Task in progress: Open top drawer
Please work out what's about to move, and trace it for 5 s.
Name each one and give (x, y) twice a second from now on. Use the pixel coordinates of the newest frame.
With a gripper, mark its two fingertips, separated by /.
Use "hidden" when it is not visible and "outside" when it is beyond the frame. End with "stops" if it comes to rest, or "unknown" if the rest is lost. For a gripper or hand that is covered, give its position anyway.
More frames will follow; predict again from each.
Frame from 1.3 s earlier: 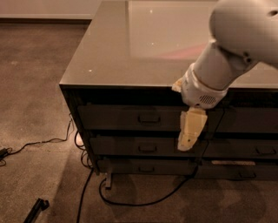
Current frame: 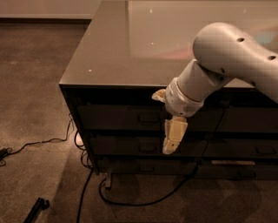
robot gripper: (153, 97)/(167, 152) (145, 96)/(158, 147) (146, 96)/(156, 144) (148, 98)/(157, 145) (149, 103)/(157, 149) (154, 107)/(160, 150) (161, 107)/(164, 148) (160, 101)/(161, 141) (162, 102)/(162, 142) (161, 105)/(160, 144) (161, 108)/(159, 141)

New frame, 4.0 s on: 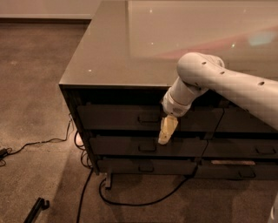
dark grey drawer: (149, 118) (149, 118) (149, 118) (149, 119) (149, 121) (150, 124) stops
robot gripper: (162, 102)/(162, 142) (161, 105)/(160, 144) (161, 108)/(159, 141) (162, 110)/(159, 131) (162, 113)/(160, 125) (161, 116)/(161, 122) (160, 118)/(160, 124) (160, 117)/(160, 129) (160, 115)/(160, 137) (161, 116)/(161, 145) (162, 118)/(162, 152)

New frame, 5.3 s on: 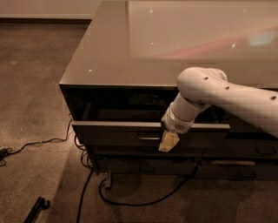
dark grey drawer: (150, 127) (150, 137) (150, 141) (150, 136) (150, 136) (150, 136) (150, 136) (150, 136) (150, 136) (150, 140) (151, 148)
green snack bag: (149, 96) (149, 109) (149, 113) (149, 108) (149, 108) (149, 108) (149, 108) (149, 108) (149, 108) (150, 113) (150, 123)
robot gripper: (162, 124)/(162, 150) (164, 141)/(165, 154) (164, 148)/(165, 155) (163, 140)/(164, 147) (163, 132)/(165, 156) (165, 125)/(166, 168) (167, 126)/(169, 174) (170, 131)/(170, 175) (171, 142)/(170, 170) (173, 149)/(173, 164) (175, 164)/(177, 173)

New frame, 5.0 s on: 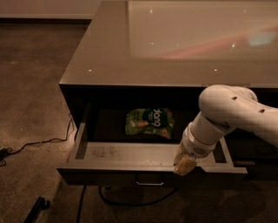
robot gripper: (175, 164)/(177, 173) (175, 163)/(177, 171) (175, 162)/(177, 170) (180, 148)/(180, 177) (183, 136)/(183, 189) (182, 133)/(181, 181) (178, 139)/(177, 164) (177, 147)/(178, 154) (175, 147)/(176, 152) (174, 147)/(175, 152) (172, 147)/(174, 151)

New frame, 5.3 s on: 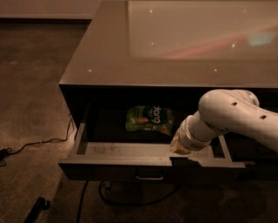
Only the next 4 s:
dark grey drawer: (151, 145) (151, 147) (151, 149) (151, 151) (151, 155) (151, 157) stops
green snack bag: (150, 120) (150, 122) (150, 124) (150, 127) (150, 131) (150, 134) stops
robot gripper: (171, 147)/(173, 151) (172, 151)/(174, 155) (172, 155)/(174, 160) (174, 160)/(176, 165) (178, 167)/(180, 172) (182, 172)/(184, 177) (181, 172)/(183, 178) (182, 169)/(183, 178) (183, 158)/(181, 179)

